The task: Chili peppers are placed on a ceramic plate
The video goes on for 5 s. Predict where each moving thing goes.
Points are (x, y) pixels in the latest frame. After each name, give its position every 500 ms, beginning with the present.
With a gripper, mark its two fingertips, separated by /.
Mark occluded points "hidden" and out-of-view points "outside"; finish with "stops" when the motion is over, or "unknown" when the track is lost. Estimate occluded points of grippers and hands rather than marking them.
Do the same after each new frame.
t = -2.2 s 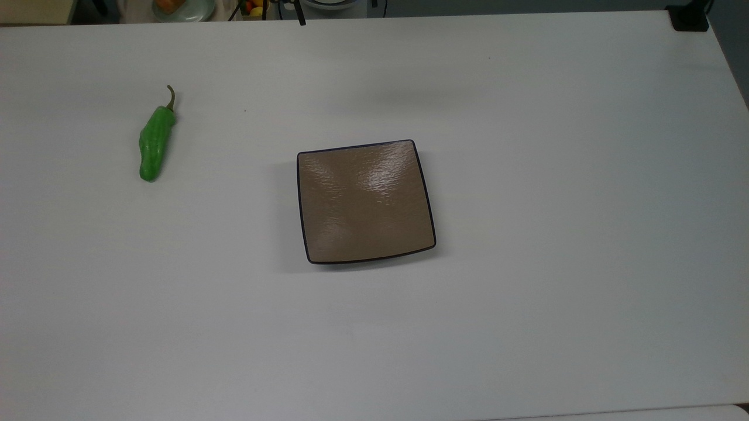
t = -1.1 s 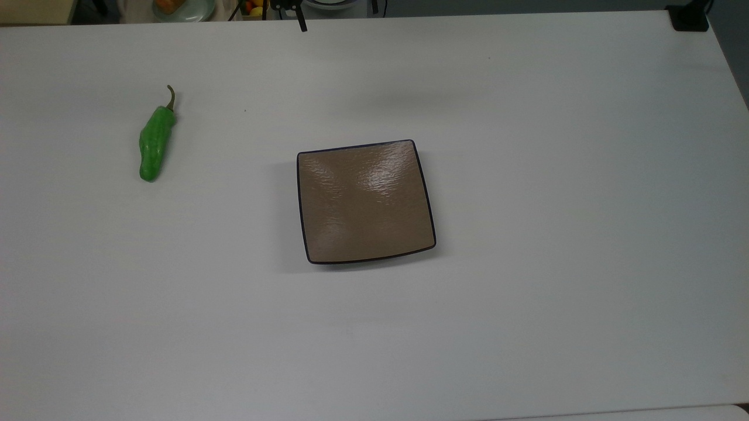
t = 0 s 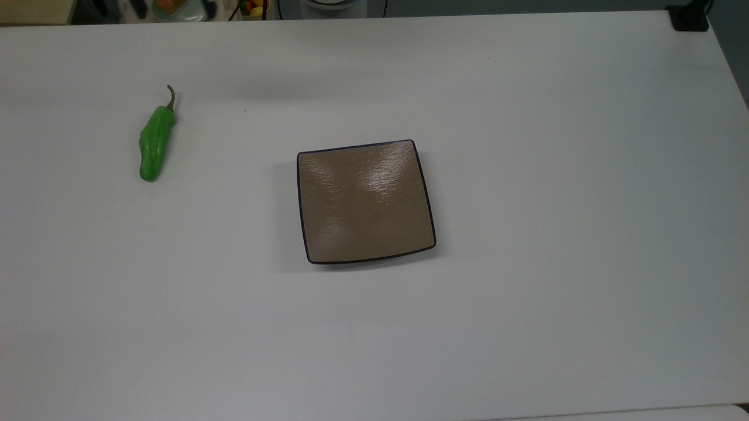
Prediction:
green chili pepper: (156, 139) (156, 139) (156, 139) (156, 139) (156, 139) (156, 139) (156, 139) (158, 139) (159, 136) (173, 110) (200, 90)
gripper: (147, 15)/(210, 16) (103, 33)/(162, 34) (84, 57)/(139, 59) (102, 97)/(153, 99) (123, 127)/(173, 128) (129, 137)/(178, 138) (139, 140)/(180, 140) (148, 141)/(171, 141) (151, 139)/(173, 139) (159, 112)/(183, 110) (186, 94)/(213, 89)

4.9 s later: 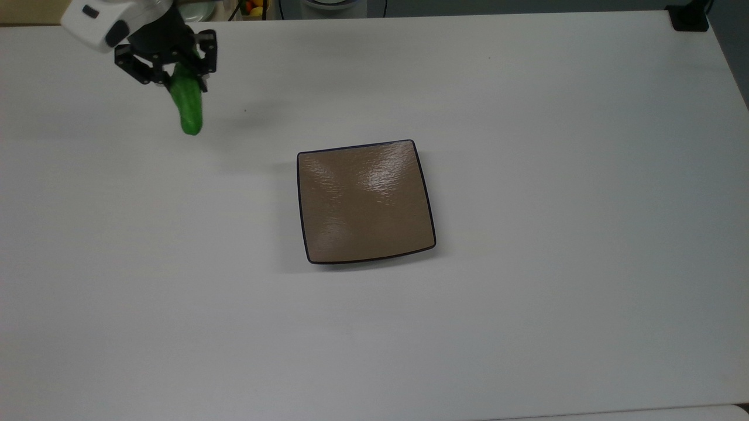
green chili pepper: (186, 88) (240, 99) (305, 128) (334, 162) (353, 187) (360, 202) (363, 209) stops
gripper: (177, 93)/(204, 89) (228, 103)/(255, 97) (291, 133)/(317, 127) (325, 168)/(351, 161) (342, 193)/(366, 186) (348, 208)/(371, 202) (350, 212)/(375, 205) (339, 211)/(389, 198) (338, 201)/(391, 187) (313, 100)/(372, 84) (323, 29)/(386, 16)

